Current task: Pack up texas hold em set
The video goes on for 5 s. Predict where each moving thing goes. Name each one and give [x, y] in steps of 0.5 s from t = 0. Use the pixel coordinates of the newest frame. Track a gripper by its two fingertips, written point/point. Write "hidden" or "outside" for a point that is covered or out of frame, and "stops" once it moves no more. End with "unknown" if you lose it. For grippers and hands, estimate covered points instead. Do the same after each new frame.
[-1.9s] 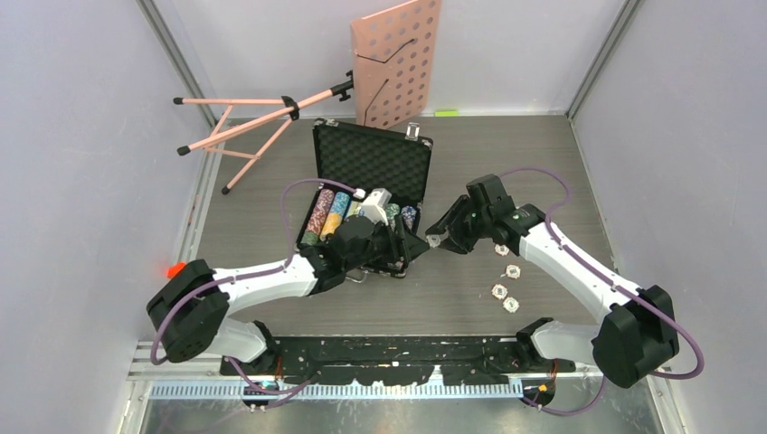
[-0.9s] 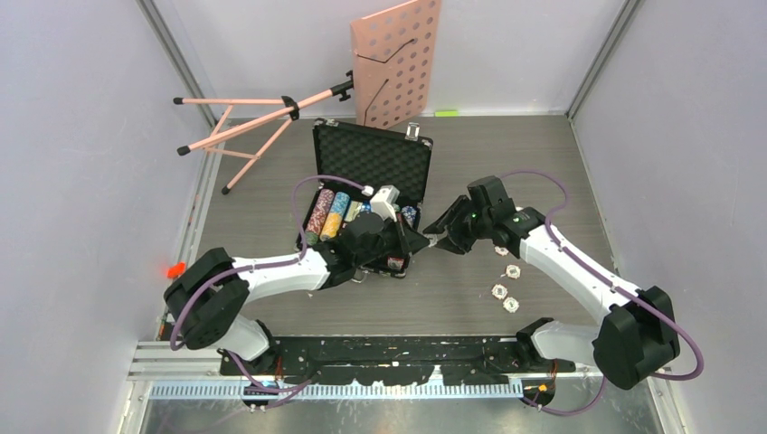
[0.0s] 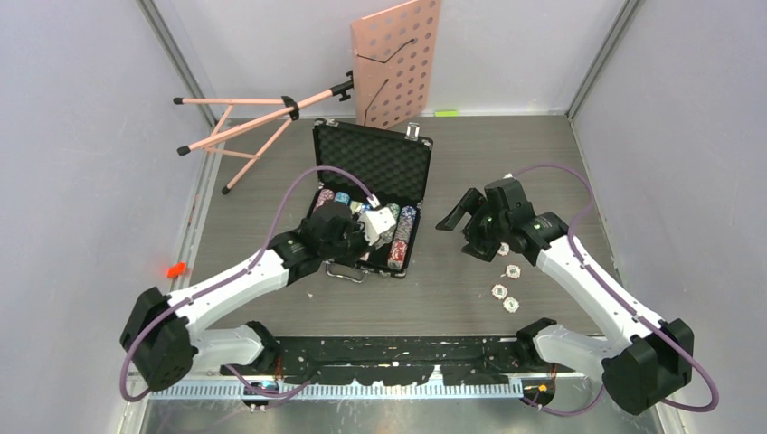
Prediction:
white poker chip: hidden hidden hidden hidden [502, 231] [502, 231] [502, 231] [502, 231] [501, 230] [513, 225] [522, 212]
left gripper: [370, 248]/[368, 252] [382, 243]/[380, 247] [385, 242]/[382, 246] [387, 239]/[378, 248] [383, 239]/[368, 254] [362, 235]/[351, 252] [354, 246]/[348, 267] [352, 255]/[347, 275] stops
right gripper: [437, 227]/[465, 249] [453, 228]/[482, 251] [458, 228]/[485, 249] [460, 227]/[490, 250] [487, 223]/[518, 248] [494, 219]/[524, 245] [489, 218]/[515, 237] [491, 220]/[512, 235] [492, 222]/[510, 235] [507, 217]/[520, 230] [518, 204]/[530, 217]

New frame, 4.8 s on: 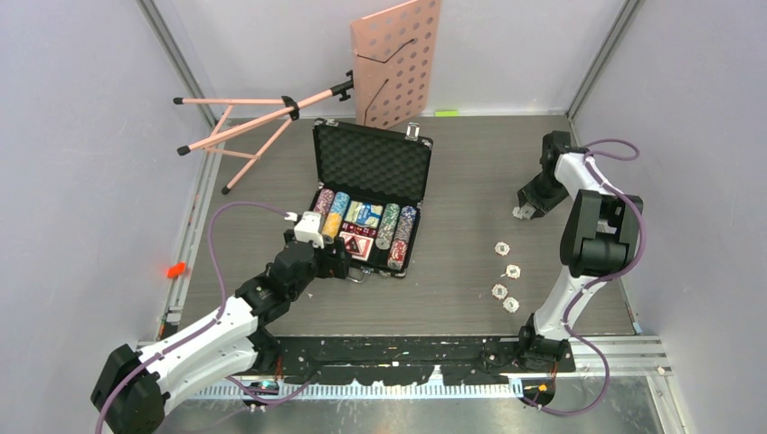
white poker chip: [523, 212] [521, 211] [520, 211] [519, 211] [506, 224] [484, 230] [461, 233] [456, 232] [455, 231] [440, 234] [407, 239]
left gripper: [349, 257]/[345, 277] [351, 256]/[347, 276] [351, 255]/[348, 276] [351, 255]/[348, 276] [354, 256]/[349, 276] [362, 259]/[358, 280] [417, 244]/[406, 262] [444, 231]/[433, 246] [451, 228]/[445, 237] [438, 232]/[437, 236] [404, 241]/[402, 245]
right gripper: [519, 204]/[531, 217] [515, 204]/[527, 218] [512, 203]/[527, 220] [512, 204]/[525, 219] [499, 218]/[513, 230] [477, 225]/[491, 236] [455, 227]/[469, 240] [449, 225]/[463, 240] [448, 224]/[463, 239] [452, 223]/[471, 240] [462, 226]/[492, 246]

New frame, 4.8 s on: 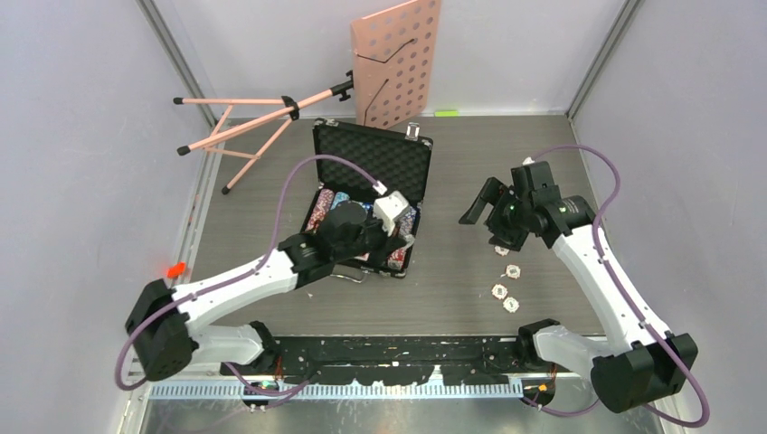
white poker chip: [513, 272] [513, 272] [513, 272] hidden hidden hidden hidden [513, 272] [513, 272] [513, 272] [492, 261]
white poker chip: [500, 291] [500, 291] [500, 291] [500, 291] [500, 291] [500, 291] [500, 291] [484, 278] [465, 264] stops
left gripper: [406, 239]/[404, 242] [400, 246]/[397, 250] [393, 254]/[391, 257] [392, 252]/[386, 263] [391, 251]/[383, 266] [388, 252]/[375, 271] [383, 258]/[361, 277] [383, 263]/[358, 283] [383, 264]/[357, 285] [380, 267]/[356, 288] [377, 269]/[354, 291]
right gripper: [460, 222]/[490, 242] [467, 234]/[497, 253] [473, 247]/[504, 264] [478, 257]/[510, 275] [484, 269]/[517, 290] [487, 281]/[518, 304] [484, 287]/[511, 308] [471, 269]/[494, 288] [470, 247]/[493, 270] [496, 250]/[516, 276] [484, 253]/[498, 272]

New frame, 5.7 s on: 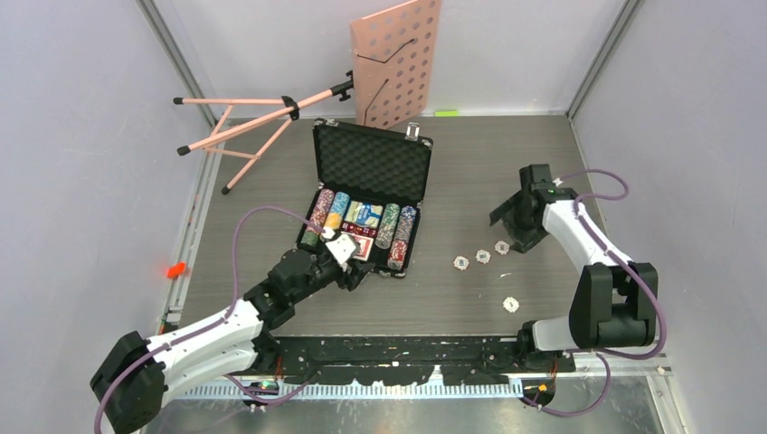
white poker chip: [502, 248] [503, 246] [466, 254] [453, 259] [452, 260] [453, 259] [460, 255] [459, 254] stops
white poker chip: [483, 257] [483, 257] [475, 266] stops
white poker chip: [461, 263] [461, 263] [453, 269] [447, 276] stops
left gripper: [373, 266]/[351, 289] [364, 255]/[352, 280] [362, 253]/[352, 278] [362, 255]/[353, 280] [364, 257]/[354, 282] [365, 258]/[355, 283] [372, 261]/[359, 285] stops
right gripper: [491, 223]/[514, 249] [498, 235]/[513, 249] [464, 247]/[475, 260] [451, 244]/[471, 259] [441, 249]/[468, 264] [441, 255]/[463, 265] [449, 249]/[470, 258] [458, 255]/[479, 264] [459, 259]/[486, 271] [461, 262]/[483, 273] [458, 256]/[477, 265]

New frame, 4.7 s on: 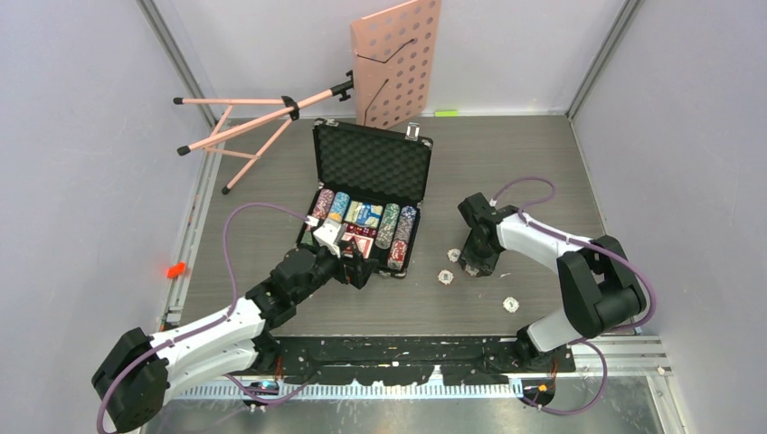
white poker chip: [454, 255] [454, 255] [454, 255] [454, 255] [454, 255] [452, 255] [452, 255] [452, 255] [451, 252] [446, 246] [441, 243]
white poker chip: [471, 269] [471, 265] [471, 265] [471, 265] [469, 264] [452, 255] [452, 255] [452, 255] [451, 252] [446, 246] [441, 243]
left gripper: [376, 263]/[361, 287] [376, 263]/[361, 287] [376, 263]/[361, 287] [376, 263]/[361, 287] [376, 263]/[361, 287] [376, 263]/[361, 287] [376, 263]/[361, 287] [376, 263]/[361, 287] [382, 263]/[366, 286] [407, 258]/[390, 280] [436, 250]/[420, 269]
right gripper: [463, 265]/[479, 275] [454, 247]/[475, 256] [454, 247]/[478, 261] [462, 256]/[481, 269] [462, 256]/[480, 267] [457, 245]/[473, 255] [441, 245]/[468, 260] [441, 250]/[464, 262] [443, 246]/[460, 257] [439, 240]/[455, 253] [433, 236]/[449, 251]

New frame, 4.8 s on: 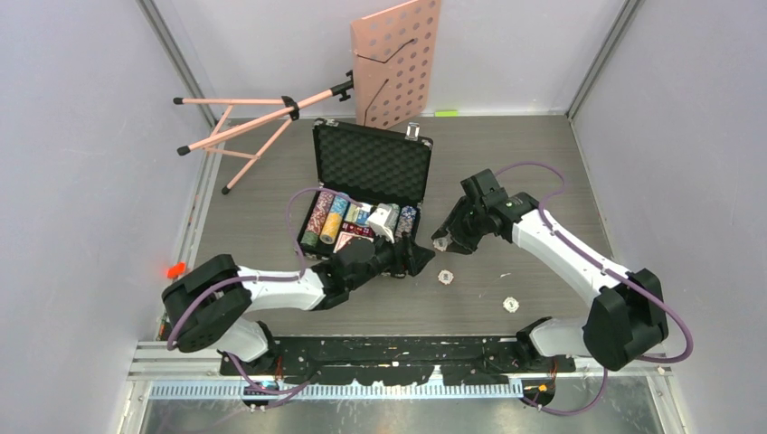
left gripper: [434, 253]/[417, 273] [440, 243]/[427, 260] [435, 245]/[433, 248] [415, 255]/[412, 259] [394, 266]/[391, 269] [395, 262]/[393, 266] [400, 266]/[400, 284] [396, 257]/[387, 276] [381, 250]/[371, 271] [369, 249]/[363, 272] [373, 251]/[368, 275]
right gripper: [434, 236]/[449, 251] [433, 236]/[447, 251] [433, 239]/[447, 253] [445, 240]/[465, 256] [457, 242]/[483, 259] [458, 244]/[484, 261] [457, 249]/[483, 266] [443, 269]/[470, 277] [432, 279]/[461, 282] [431, 279]/[455, 281] [436, 273]/[455, 275]

